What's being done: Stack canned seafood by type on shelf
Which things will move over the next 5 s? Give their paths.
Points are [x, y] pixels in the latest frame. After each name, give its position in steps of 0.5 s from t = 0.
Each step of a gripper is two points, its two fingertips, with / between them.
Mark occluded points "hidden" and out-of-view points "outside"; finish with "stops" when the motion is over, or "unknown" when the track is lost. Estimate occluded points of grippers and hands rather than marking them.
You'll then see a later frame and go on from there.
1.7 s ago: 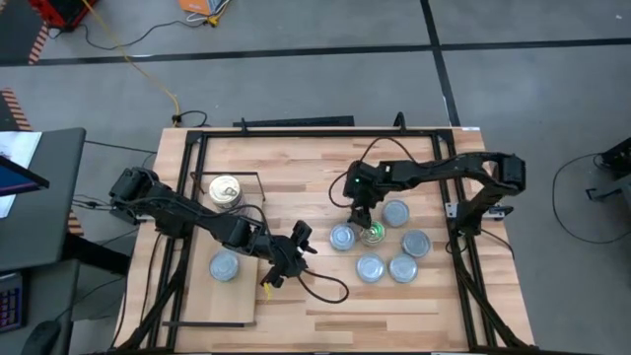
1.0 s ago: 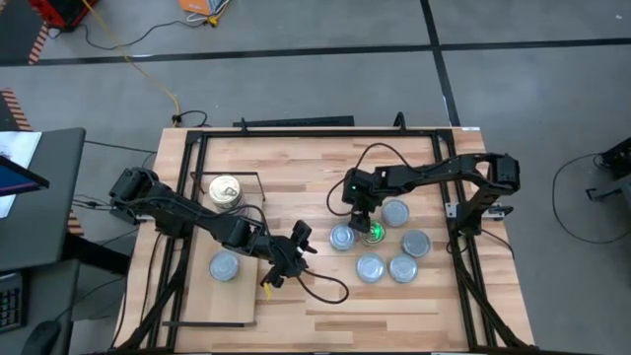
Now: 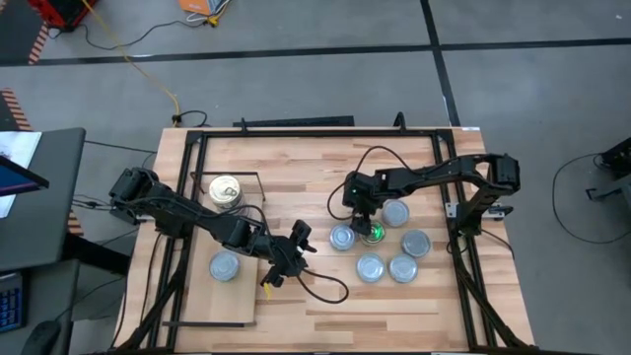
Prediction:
silver tuna can with green label: [342, 238] [342, 238] [341, 239] [340, 240] [340, 240] [341, 240] [344, 241] [351, 246] [354, 248] [352, 252] [351, 254]
gold pull-tab can: [372, 233] [373, 233] [375, 234] [380, 235] [388, 237] stops
robot's left gripper: [315, 252]/[308, 264] [314, 252]/[307, 264] [314, 250]/[307, 263] [314, 250]/[306, 263] [313, 248]/[306, 260] [313, 248]/[306, 260] [312, 248]/[305, 260] [313, 247]/[306, 259] [318, 249]/[312, 263] [329, 231]/[326, 246] [325, 247]/[323, 262]
robot's right gripper: [350, 226]/[353, 213] [353, 222]/[357, 209] [350, 228]/[351, 214] [352, 227]/[354, 213] [355, 219]/[358, 205] [350, 235]/[351, 220] [354, 238]/[355, 222] [363, 234]/[365, 219] [361, 229]/[363, 213] [357, 233]/[362, 218] [350, 233]/[358, 219]

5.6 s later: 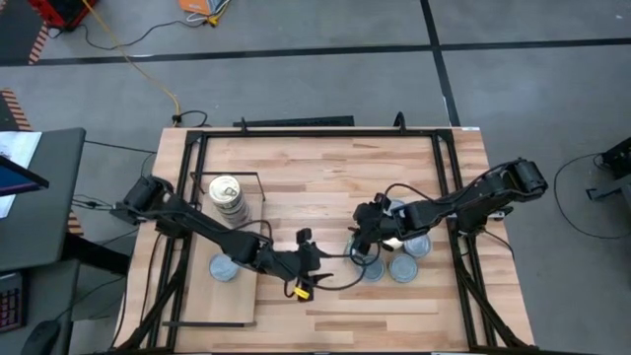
silver tuna can with green label: [355, 248] [358, 244] [359, 247] [359, 252] [357, 248] [353, 240] [347, 234] [343, 231] [338, 229] [327, 230] [320, 232]
robot's left gripper: [333, 257]/[333, 273] [335, 249]/[338, 264] [332, 255]/[332, 270] [322, 248]/[324, 263] [319, 247]/[321, 261] [322, 244]/[326, 258] [322, 230]/[328, 245] [324, 227]/[331, 248] [324, 226]/[331, 247] [322, 220]/[330, 241] [324, 227]/[327, 236]
robot's right gripper: [349, 228]/[357, 214] [354, 227]/[363, 213] [357, 247]/[357, 229] [358, 254]/[348, 232] [365, 258]/[351, 240] [360, 240]/[354, 231] [345, 235]/[341, 224] [342, 234]/[338, 223] [343, 227]/[339, 217] [333, 234]/[330, 223] [333, 237]/[330, 223]

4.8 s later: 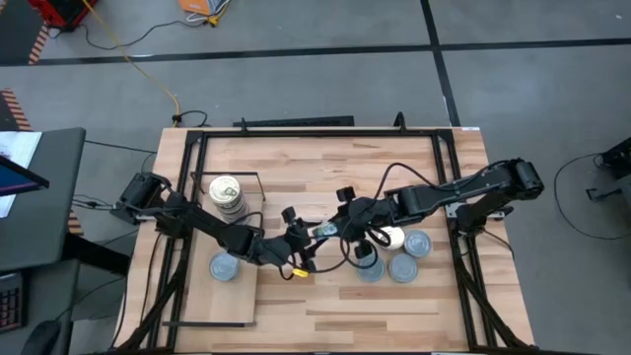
silver tuna can with green label: [323, 231] [315, 233] [261, 258] [224, 269] [218, 262] [221, 263] stops
robot's left gripper: [323, 223]/[328, 236] [314, 231]/[317, 240] [255, 268]/[253, 277] [218, 264]/[217, 273] [214, 262]/[211, 270] [218, 260]/[216, 266] [218, 262]/[218, 268] [218, 261]/[218, 267] [216, 259]/[216, 271] [209, 263]/[210, 275] [206, 263]/[203, 275]
robot's right gripper: [333, 235]/[330, 223] [339, 237]/[333, 216] [349, 225]/[347, 201] [333, 229]/[332, 206] [336, 244]/[333, 220] stops

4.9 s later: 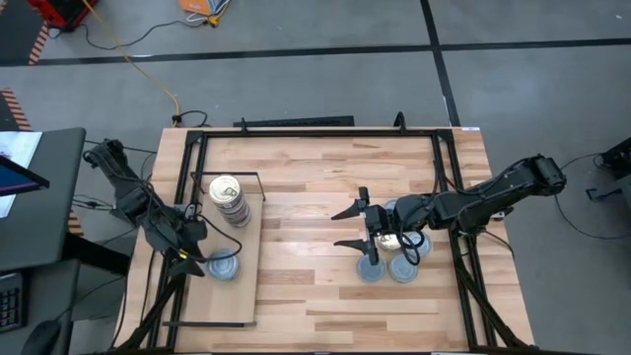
silver tuna can with green label: [370, 267] [370, 267] [370, 267] [370, 267] [370, 267] [339, 277] [338, 278] [337, 278] [337, 277] stops
robot's left gripper: [204, 264]/[203, 276] [216, 259]/[201, 273] [219, 170]/[221, 189] [266, 211]/[267, 231] [294, 239]/[296, 259] [289, 272]/[288, 294] [285, 281]/[283, 304] stops
robot's right gripper: [334, 242]/[332, 218] [334, 242]/[332, 217] [334, 239]/[333, 216] [356, 254]/[357, 235] [370, 273]/[370, 255] [344, 284]/[344, 265] [337, 276]/[337, 257] [346, 276]/[347, 261] [345, 269]/[345, 268] [347, 264]/[347, 264] [349, 265]/[350, 261]

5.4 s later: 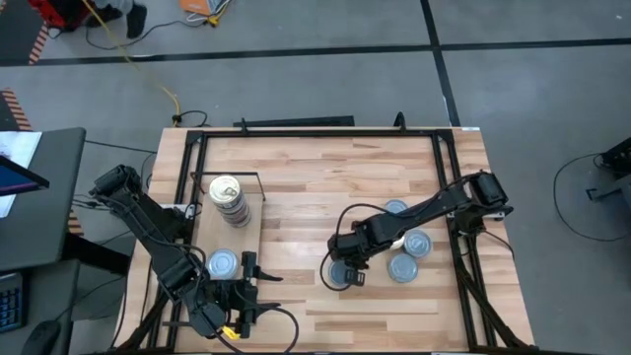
silver tuna can with green label: [341, 273] [342, 273] [342, 273] [343, 273] [347, 273] [348, 264] [347, 253] [348, 249] [350, 249] hidden [325, 260]
robot's left gripper: [282, 282]/[280, 305] [282, 283]/[280, 305] [282, 283]/[280, 305] [282, 282]/[280, 305] [282, 282]/[280, 304] [282, 282]/[280, 305] [281, 282]/[279, 304] [281, 282]/[279, 304] [281, 281]/[279, 303] [282, 280]/[280, 302] [294, 257]/[296, 277]
robot's right gripper: [349, 263]/[350, 258] [351, 260]/[352, 255] [352, 260]/[353, 255] [352, 265]/[354, 260] [357, 262]/[358, 259] [360, 254]/[360, 252] [367, 232]/[368, 231] [361, 247]/[361, 239] [355, 258]/[355, 233] [356, 257]/[355, 245] [329, 263]/[328, 252]

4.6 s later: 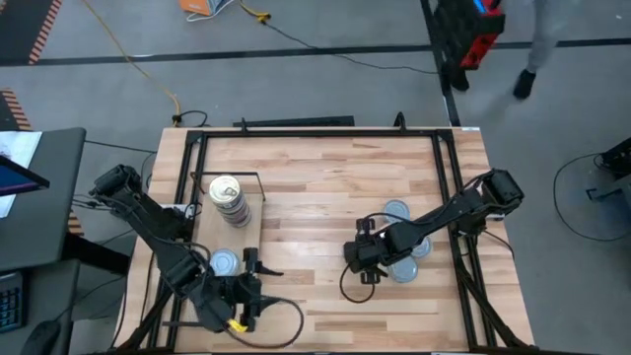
silver tuna can with green label: hidden [325, 260] [321, 259] [318, 266] [309, 268] [271, 270] [227, 262] [222, 260] stops
robot's left gripper: [284, 276]/[284, 298] [298, 259]/[299, 279] [309, 250]/[312, 270] [314, 253]/[315, 272] [312, 262]/[313, 272] [260, 276]/[258, 287] [225, 251]/[222, 261] [216, 249]/[211, 257] [215, 249]/[210, 257] [214, 249]/[208, 258] [214, 249]/[204, 267]
robot's right gripper: [355, 257]/[355, 248] [325, 264]/[324, 252] [317, 265]/[317, 253] [315, 273]/[314, 260] [314, 281]/[313, 265] [331, 292]/[327, 265] [321, 266]/[320, 241] [318, 242]/[320, 219] [312, 236]/[317, 213] stops

